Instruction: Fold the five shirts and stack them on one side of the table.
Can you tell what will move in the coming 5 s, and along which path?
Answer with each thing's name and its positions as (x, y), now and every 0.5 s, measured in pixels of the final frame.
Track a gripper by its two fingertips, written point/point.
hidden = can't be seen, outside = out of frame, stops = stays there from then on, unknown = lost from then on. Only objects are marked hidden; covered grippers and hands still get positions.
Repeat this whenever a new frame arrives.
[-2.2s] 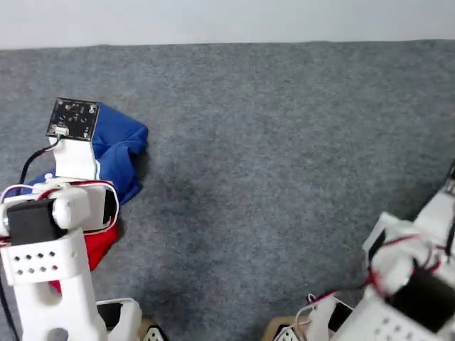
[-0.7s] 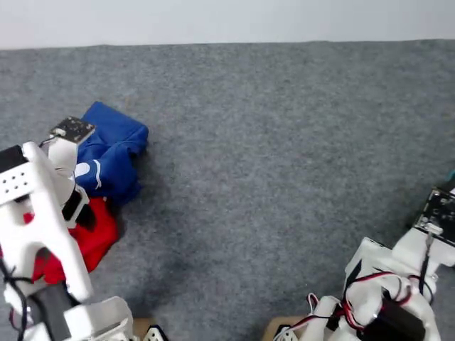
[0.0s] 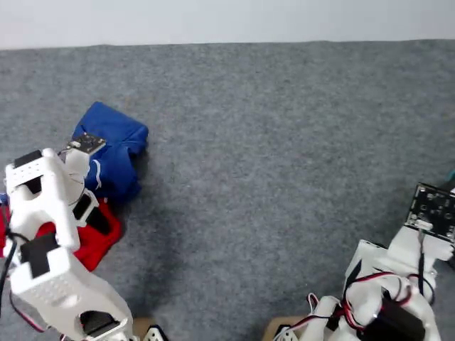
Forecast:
red T-shirt: (63, 237) (95, 214) (127, 191) (250, 133) (254, 159) (213, 181) (191, 190) (185, 193) (185, 193) (185, 193) (179, 189)
left gripper: (60, 234)/(108, 233) (114, 187)/(144, 188) (167, 139)/(179, 143) (258, 87)/(267, 93) (239, 96)/(247, 101) (148, 152)/(157, 156) (110, 182)/(121, 186) (113, 192)/(133, 197) (144, 212)/(168, 224) (144, 212)/(159, 217) (118, 195)/(130, 199)

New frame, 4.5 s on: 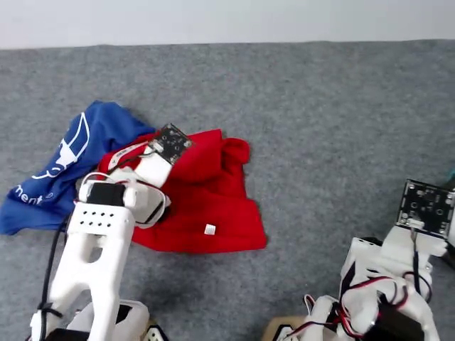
red T-shirt: (185, 193) (179, 189) (174, 185) (165, 190) (165, 197) (165, 197) (165, 197) (165, 196) (165, 195) (169, 197) (170, 197)
left gripper: (144, 212)/(159, 217) (118, 195)/(130, 199) (92, 178)/(101, 180) (74, 181)/(82, 184) (79, 199)/(88, 202) (79, 199)/(87, 202) (80, 202)/(89, 205) (81, 203)/(90, 206) (81, 202)/(90, 205) (94, 199)/(102, 202) (98, 204)/(106, 207)
right gripper: (402, 226)/(414, 227) (401, 225)/(414, 227) (400, 224)/(413, 226) (319, 221)/(336, 215) (243, 215)/(257, 203) (230, 228)/(242, 219) (221, 228)/(232, 222) (214, 224)/(224, 219) (210, 216)/(219, 212) (215, 220)/(229, 213) (216, 221)/(232, 213)

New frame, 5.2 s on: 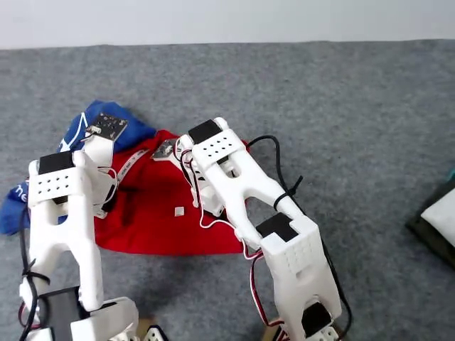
red T-shirt: (171, 197) (171, 194) (172, 185) (177, 172) (201, 166) (245, 178) (210, 208) (160, 231) (107, 212) (135, 211) (134, 232)
left gripper: (100, 206)/(108, 209) (99, 203)/(107, 206) (95, 193)/(103, 196) (97, 166)/(106, 169) (106, 127)/(117, 131) (114, 110)/(127, 118) (71, 140)/(84, 146) (4, 160)/(17, 161) (49, 116)/(63, 129) (93, 106)/(103, 116) (58, 173)/(67, 178)
right gripper: (217, 222)/(233, 212) (220, 218)/(230, 213) (230, 188)/(239, 183) (258, 156)/(267, 152) (318, 142)/(329, 138) (384, 156)/(397, 153) (391, 216)/(405, 212) (437, 192)/(452, 183) (431, 184)/(443, 185) (403, 189)/(417, 187) (345, 202)/(363, 193)

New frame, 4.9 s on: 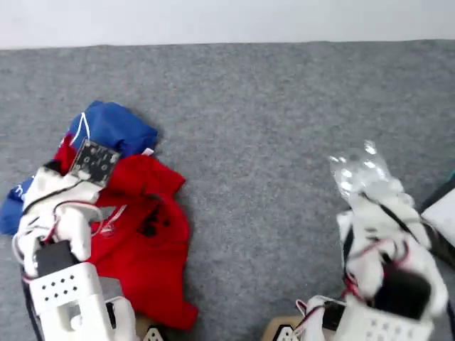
red T-shirt: (135, 231) (129, 237) (129, 238) (129, 238) (129, 238) (129, 238) (132, 238) (152, 212) (183, 199) (200, 190) (206, 198)
left gripper: (60, 161)/(69, 166) (53, 216)/(61, 221) (58, 233)/(67, 238) (58, 232)/(66, 237) (57, 231)/(66, 236) (59, 233)/(67, 238) (60, 234)/(68, 239) (65, 189)/(75, 193) (125, 178)/(141, 182) (109, 175)/(137, 176) (136, 178)/(168, 192)
right gripper: (366, 202)/(384, 195) (267, 197)/(287, 184) (207, 190)/(224, 179) (189, 190)/(205, 178) (172, 189)/(185, 177) (168, 186)/(177, 178) (176, 178)/(183, 173) (208, 126)/(215, 122) (260, 96)/(269, 92) (284, 84)/(292, 81) (289, 115)/(297, 112)

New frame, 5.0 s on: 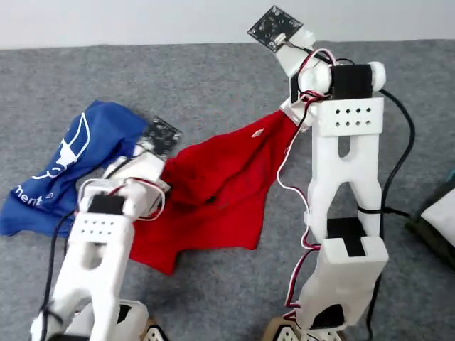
red T-shirt: (206, 198) (203, 198) (203, 200) (209, 190) (215, 181) (217, 173) (215, 186) (205, 228) (198, 248) (196, 245) (206, 229)
left gripper: (136, 178)/(168, 192) (146, 170)/(179, 188) (164, 172)/(191, 186) (153, 145)/(172, 155) (142, 119)/(154, 125) (116, 89)/(129, 102) (63, 96)/(79, 117) (15, 173)/(24, 187) (0, 206)/(7, 213) (0, 188)/(13, 195) (45, 151)/(57, 157)
right gripper: (289, 115)/(297, 112) (287, 117)/(296, 113) (286, 121)/(294, 117) (309, 111)/(318, 107) (333, 101)/(342, 96) (354, 103)/(364, 98) (393, 142)/(408, 133) (422, 217)/(443, 208) (424, 242)/(446, 235) (417, 224)/(438, 217) (387, 190)/(404, 184)

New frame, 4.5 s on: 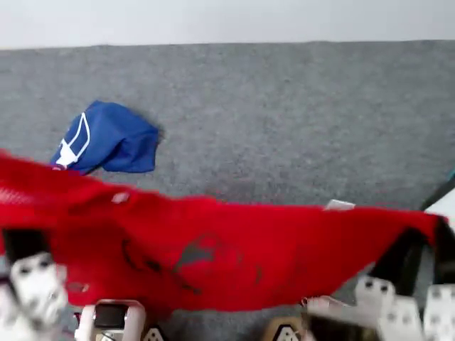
red T-shirt: (196, 245) (206, 229) (217, 213) (227, 198) (230, 182) (233, 172) (233, 182) (233, 196) (231, 202) (229, 211) (228, 215)
left gripper: (0, 188)/(13, 195) (45, 151)/(57, 157) (91, 113)/(102, 119) (136, 75)/(146, 80) (144, 71)/(153, 76) (155, 72)/(163, 77) (153, 95)/(161, 100) (147, 120)/(156, 124) (138, 136)/(147, 138) (140, 185)/(148, 187) (135, 222)/(145, 224)
right gripper: (417, 224)/(438, 217) (387, 190)/(404, 184) (357, 155)/(370, 151) (327, 121)/(336, 117) (325, 101)/(334, 98) (323, 91)/(332, 88) (320, 116)/(329, 112) (322, 142)/(330, 139) (326, 159)/(334, 156) (332, 184)/(341, 181) (331, 217)/(340, 214)

